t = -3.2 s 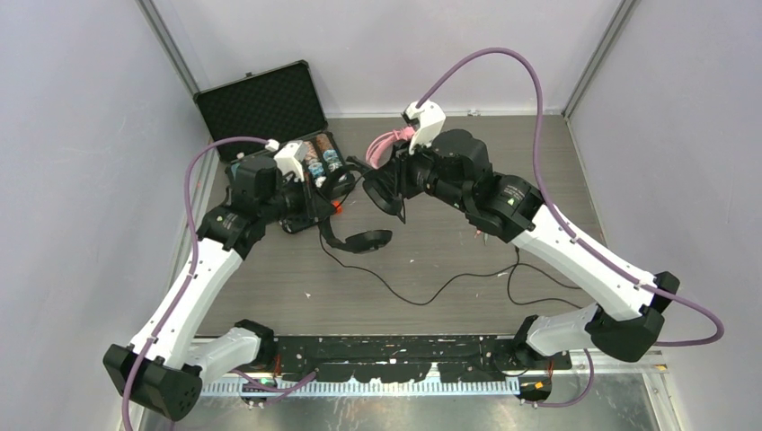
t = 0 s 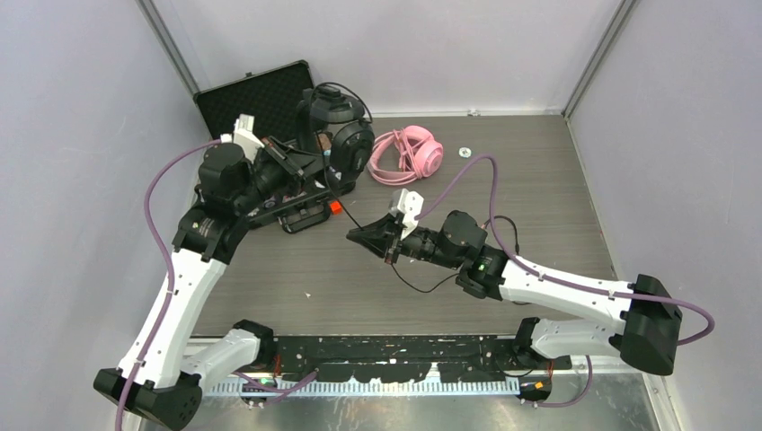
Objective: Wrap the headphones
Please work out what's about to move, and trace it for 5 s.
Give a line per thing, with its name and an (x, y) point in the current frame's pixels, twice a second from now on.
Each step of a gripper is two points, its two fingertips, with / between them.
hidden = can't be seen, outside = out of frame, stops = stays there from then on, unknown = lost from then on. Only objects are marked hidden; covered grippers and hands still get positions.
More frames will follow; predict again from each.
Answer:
black wired headphones: (333, 133) (330, 131) (327, 129) (325, 129) (326, 131) (335, 163) (340, 181) (340, 184) (334, 183) (322, 174) (318, 170)
robot's left gripper: (330, 160)/(331, 159) (327, 158)/(328, 157) (325, 157)/(325, 156) (321, 155)/(321, 155) (322, 158)/(322, 157) (338, 186)/(339, 185) (342, 193)/(342, 193) (343, 198)/(343, 197) (333, 195)/(333, 194) (288, 178)/(289, 177) (287, 180)/(288, 180)
robot's right gripper: (348, 233)/(348, 232) (352, 241)/(352, 241) (345, 246)/(345, 245) (336, 248)/(336, 248) (353, 238)/(353, 238) (374, 224)/(375, 224) (377, 225)/(378, 225) (397, 213)/(398, 213) (427, 193)/(428, 193) (418, 206)/(433, 199) (366, 221)/(373, 204)

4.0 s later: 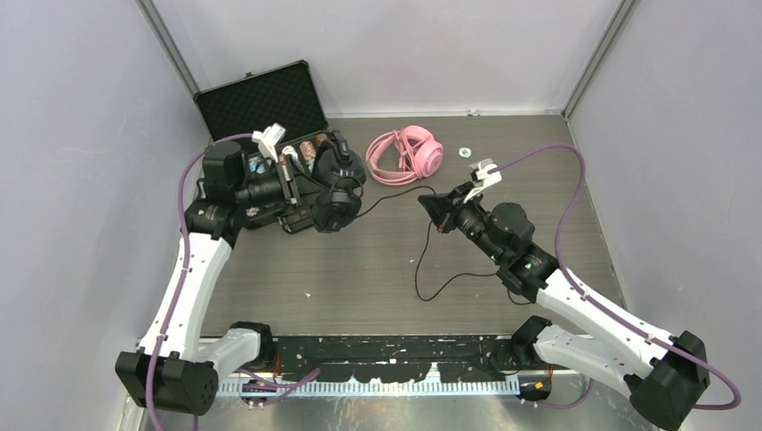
black wired headphones: (335, 183) (322, 175) (318, 170) (323, 160) (327, 163) (350, 196) (366, 227) (363, 237) (360, 242) (357, 235) (353, 228)
robot's left gripper: (336, 196)/(336, 195) (291, 178)/(292, 178) (286, 180)/(287, 180) (298, 174)/(299, 174) (298, 165)/(299, 164) (325, 169)/(326, 169) (351, 221)/(352, 221) (346, 230)/(347, 231) (332, 220)/(333, 221) (325, 220)/(326, 220) (319, 223)/(320, 223)
robot's right gripper: (423, 195)/(423, 195) (421, 205)/(436, 200) (373, 214)/(381, 198) (322, 236)/(326, 214) (344, 223)/(345, 222) (384, 181)/(384, 181) (376, 157)/(376, 156) (389, 178)/(389, 177) (401, 204)/(401, 204) (389, 210)/(389, 210) (371, 202)/(372, 203)

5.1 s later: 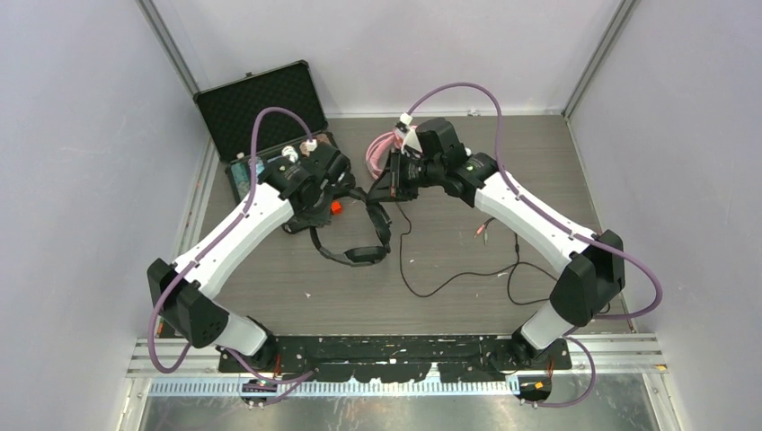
black wired headphones: (352, 226) (350, 220) (350, 218) (343, 207) (331, 190) (330, 184) (329, 178) (337, 178) (353, 183) (368, 206) (389, 225)
robot's left gripper: (315, 223)/(316, 224) (312, 222)/(313, 222) (314, 221)/(315, 221) (322, 215)/(323, 214) (314, 211)/(314, 211) (321, 206)/(322, 205) (317, 201)/(318, 200) (314, 196)/(315, 195) (325, 189)/(326, 189) (354, 207)/(354, 207) (374, 223)/(374, 224)
robot's right gripper: (366, 200)/(367, 200) (354, 192)/(356, 193) (351, 190)/(353, 190) (334, 216)/(337, 215) (332, 217)/(333, 217) (333, 211)/(334, 211) (334, 218)/(335, 218) (349, 217)/(350, 217) (425, 169)/(426, 169) (406, 158)/(406, 158) (394, 159)/(394, 160)

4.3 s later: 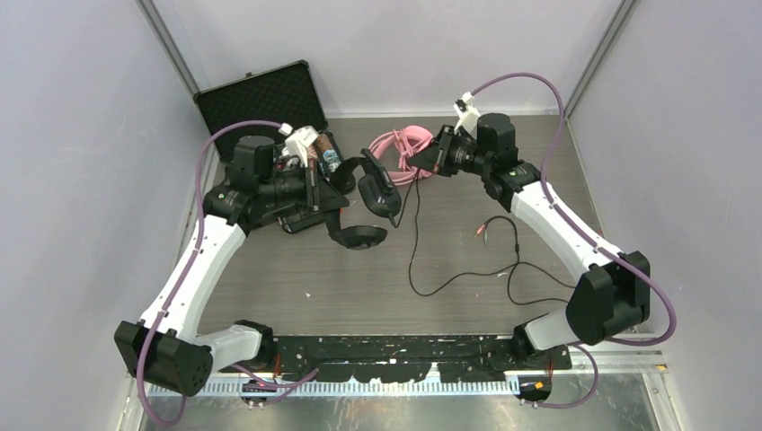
black wired headphones: (362, 200) (382, 219) (386, 222) (382, 229) (377, 237) (369, 247) (361, 249) (355, 244) (354, 240) (352, 236) (350, 232)
robot's left gripper: (348, 202)/(349, 202) (371, 221)/(372, 221) (378, 210)/(379, 211) (382, 194)/(383, 194) (377, 227)/(377, 228) (360, 233)/(360, 233) (339, 224)/(340, 225) (330, 224)/(331, 225) (317, 224)/(318, 224) (311, 223)/(312, 224) (310, 225)/(312, 226)
robot's right gripper: (410, 161)/(411, 161) (396, 158)/(396, 158) (384, 170)/(385, 170) (383, 175)/(383, 175) (383, 169)/(383, 168) (395, 188)/(396, 188) (396, 197)/(396, 197) (381, 209)/(382, 209) (370, 207)/(371, 207) stops

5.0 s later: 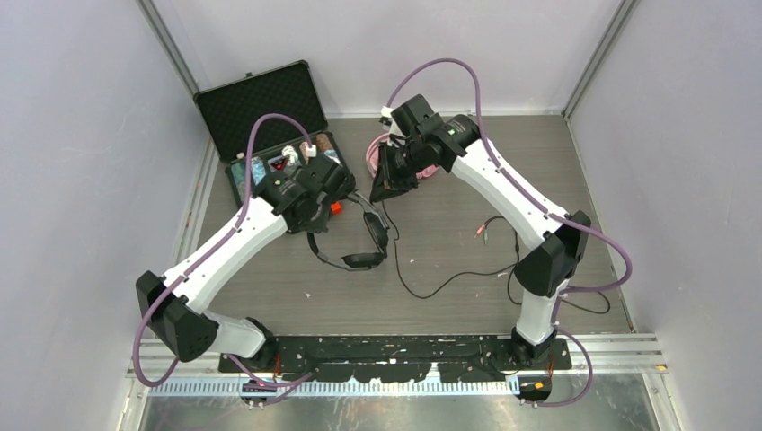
black wired headphones: (350, 232) (348, 232) (346, 230) (342, 217) (338, 205) (334, 199) (328, 194) (325, 187) (324, 179) (325, 175) (327, 173)
robot's left gripper: (311, 225)/(312, 225) (303, 231)/(305, 231) (308, 231)/(309, 231) (308, 225)/(309, 224) (310, 221)/(311, 220) (311, 217)/(312, 216) (309, 213)/(310, 213) (307, 209)/(308, 208) (310, 204)/(311, 203) (311, 202)/(311, 201) (312, 198)/(313, 197)
robot's right gripper: (372, 201)/(373, 201) (366, 208)/(367, 208) (340, 220)/(341, 220) (329, 218)/(330, 219) (332, 220)/(334, 220) (336, 220)/(339, 219) (334, 223)/(337, 222) (332, 225)/(335, 223) (334, 233)/(338, 231) (331, 241)/(339, 234) (332, 247)/(340, 237)

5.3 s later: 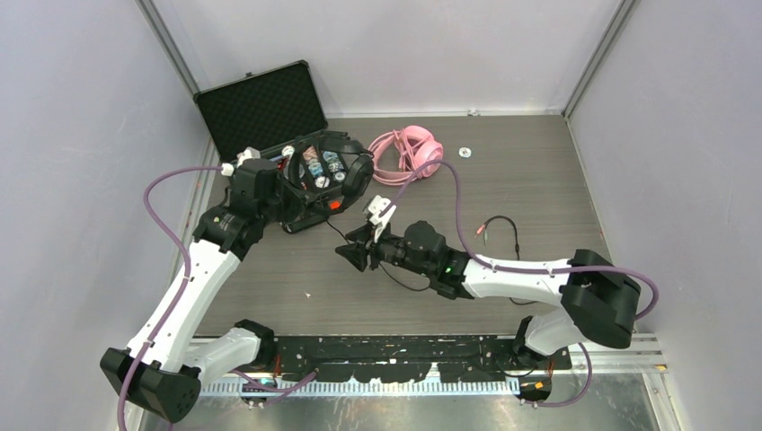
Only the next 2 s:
robot's right gripper: (336, 249)/(345, 236) (332, 246)/(343, 229) (333, 248)/(341, 234) (349, 245)/(349, 245) (360, 243)/(360, 242)

